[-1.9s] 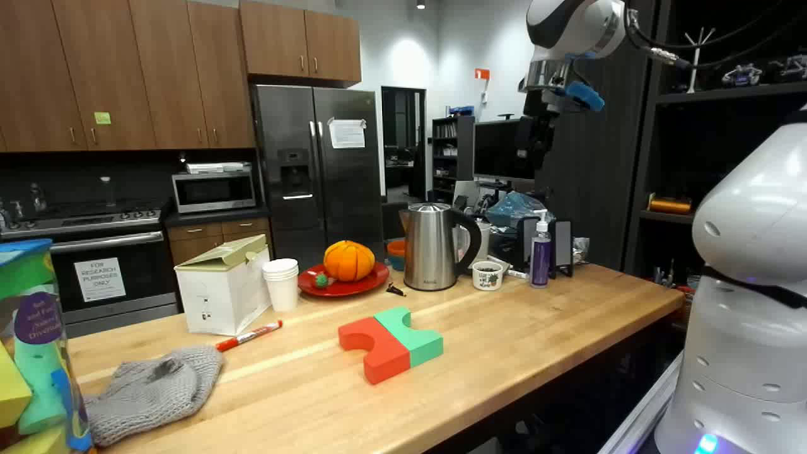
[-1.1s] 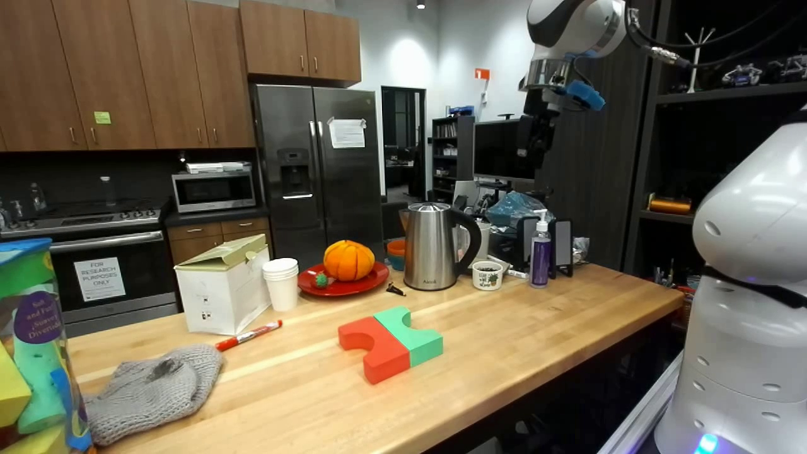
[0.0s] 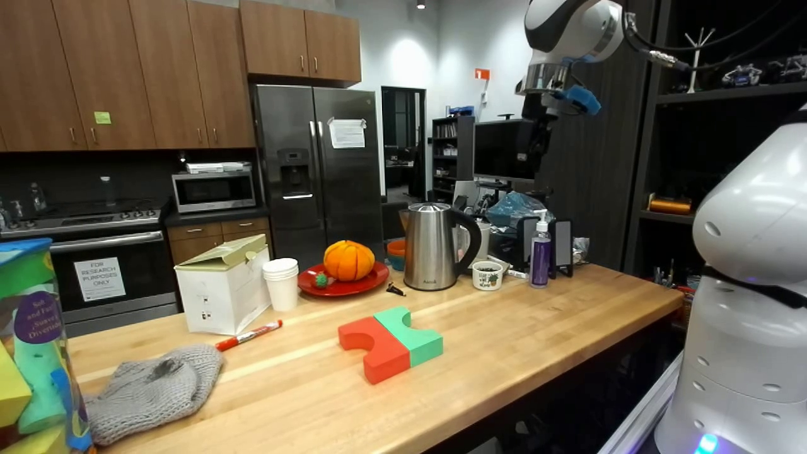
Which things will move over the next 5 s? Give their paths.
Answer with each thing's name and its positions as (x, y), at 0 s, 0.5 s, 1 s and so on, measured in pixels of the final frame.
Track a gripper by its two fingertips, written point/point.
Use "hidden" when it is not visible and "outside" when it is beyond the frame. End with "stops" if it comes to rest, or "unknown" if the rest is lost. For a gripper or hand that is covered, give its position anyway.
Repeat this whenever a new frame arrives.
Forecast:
gripper: (533, 173)/(521, 173) (517, 209)/(509, 207) (507, 239)/(497, 237) (484, 251)/(475, 252) (463, 267)/(454, 274) (459, 273)/(452, 283) (459, 273)/(452, 283) (444, 276)/(442, 293) (411, 291)/(420, 319) (414, 321)/(430, 351) (410, 333)/(430, 364)

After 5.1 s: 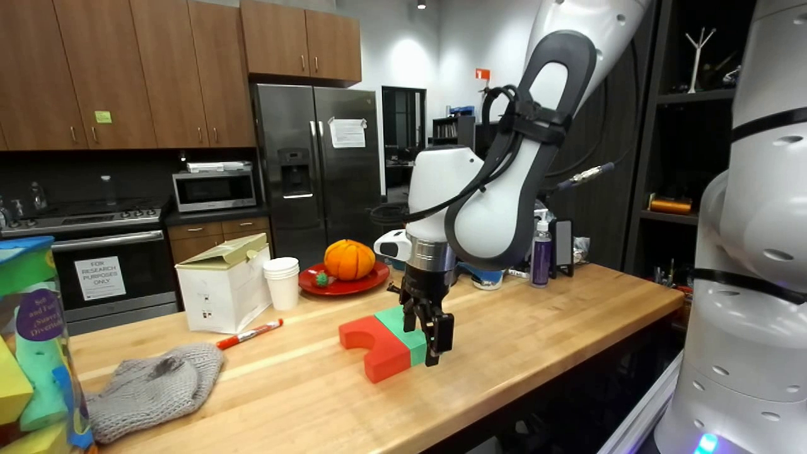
gripper: (409, 333)/(431, 364) (408, 324)/(432, 355) (407, 324)/(430, 357) (414, 321)/(436, 354) (420, 317)/(442, 352) (418, 306)/(437, 343) (423, 313)/(441, 350) (416, 309)/(433, 347) (410, 313)/(426, 354) (411, 318)/(426, 361) (404, 308)/(416, 351)

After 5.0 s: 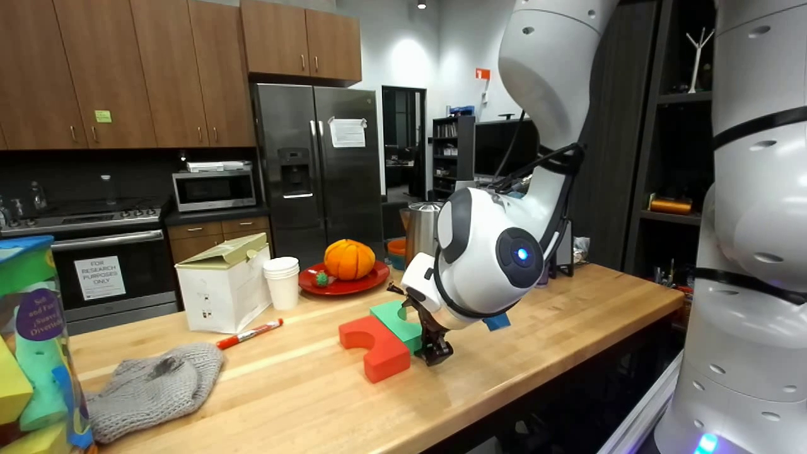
gripper: (404, 308)/(416, 351) (401, 302)/(411, 344) (398, 299)/(408, 341) (391, 282)/(400, 324) (404, 289)/(415, 332) (403, 294)/(422, 338) (403, 324)/(435, 367) (398, 336)/(433, 377) (400, 337)/(434, 378) (398, 336)/(430, 375) (386, 339)/(417, 376)

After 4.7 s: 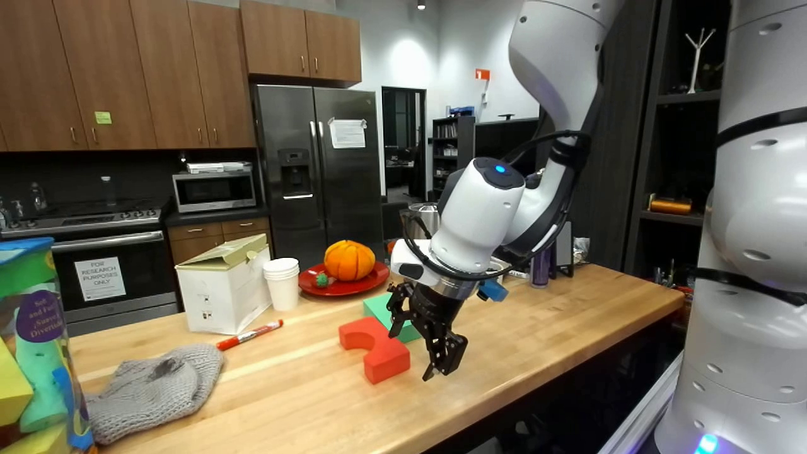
gripper: (392, 337)/(424, 375) (381, 341)/(412, 377) (370, 340)/(400, 376) (359, 344)/(390, 380) (357, 322)/(386, 355) (363, 298)/(389, 326) (370, 301)/(396, 326) (372, 301)/(398, 326) (374, 306)/(398, 331) (368, 318)/(391, 342) (364, 318)/(387, 342)

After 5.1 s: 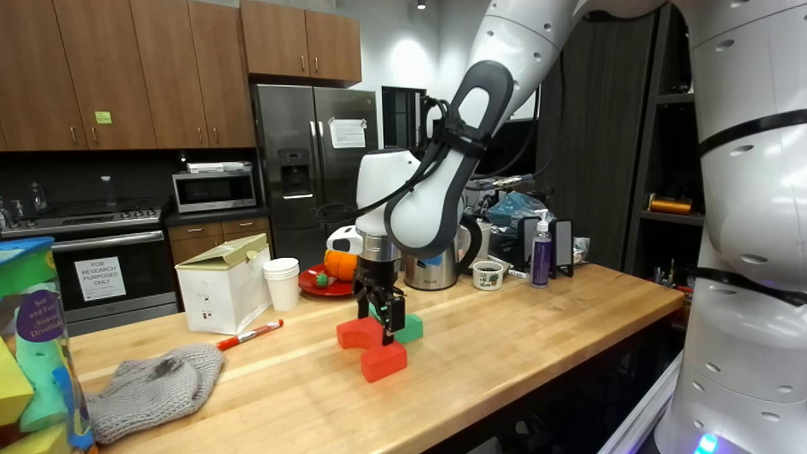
red foam arch block: (373, 347) (378, 353) (383, 358) (387, 363) (397, 370) (416, 374) (427, 375) (438, 371) (446, 367) (449, 362) (456, 354)
gripper: (364, 318)/(387, 342) (367, 327)/(392, 348) (367, 334)/(395, 354) (368, 337)/(399, 356) (380, 345)/(416, 361) (397, 349)/(437, 365) (408, 349)/(448, 367) (422, 347)/(461, 366) (429, 342)/(467, 360) (433, 338)/(469, 356) (440, 330)/(473, 349)

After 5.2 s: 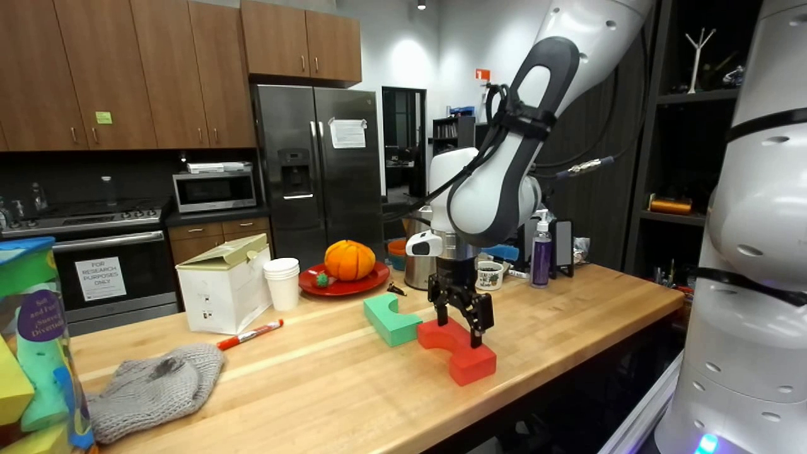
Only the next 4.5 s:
red foam arch block: (459, 349) (465, 342) (469, 338) (473, 336) (473, 334) (469, 331) (459, 323) (450, 316) (445, 312) (440, 308)
gripper: (444, 326)/(475, 345) (453, 320)/(481, 339) (459, 317)/(486, 335) (462, 314)/(488, 333) (462, 313)/(487, 333) (459, 309)/(483, 330) (449, 298)/(471, 320) (440, 292)/(461, 314) (435, 287)/(456, 308) (431, 285)/(451, 305)

